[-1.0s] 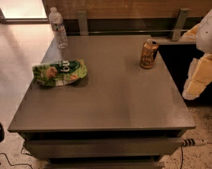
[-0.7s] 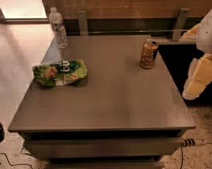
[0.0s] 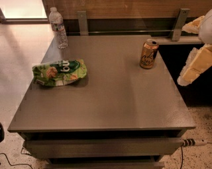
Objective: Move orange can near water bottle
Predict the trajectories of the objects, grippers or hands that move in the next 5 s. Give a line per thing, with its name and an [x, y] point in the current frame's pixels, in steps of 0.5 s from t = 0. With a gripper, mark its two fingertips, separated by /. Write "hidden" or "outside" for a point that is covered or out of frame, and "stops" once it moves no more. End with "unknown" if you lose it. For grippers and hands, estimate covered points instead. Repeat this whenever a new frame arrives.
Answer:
robot gripper: [182, 83]/[184, 29] [177, 76]/[192, 29] [176, 71]/[200, 32] [175, 70]/[200, 34] [170, 67]/[195, 34] [163, 62]/[188, 32] [156, 60]/[179, 34] [148, 60]/[170, 37] [141, 59]/[160, 40] [141, 53]/[149, 43] [141, 52]/[146, 44]

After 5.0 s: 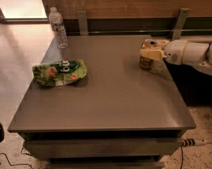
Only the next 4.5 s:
orange can: [148, 54] [140, 44] [132, 34] [110, 27] [88, 27] [81, 30] [80, 33] [79, 35] [79, 35] [79, 37]
robot gripper: [141, 52]/[146, 44] [132, 42]/[138, 34] [124, 31]/[130, 23] [101, 23]/[107, 16] [79, 22]/[86, 16] [73, 27]/[79, 20] [71, 30]/[78, 23] [71, 31]/[78, 25] [71, 31]/[78, 25] [68, 32]/[84, 24]

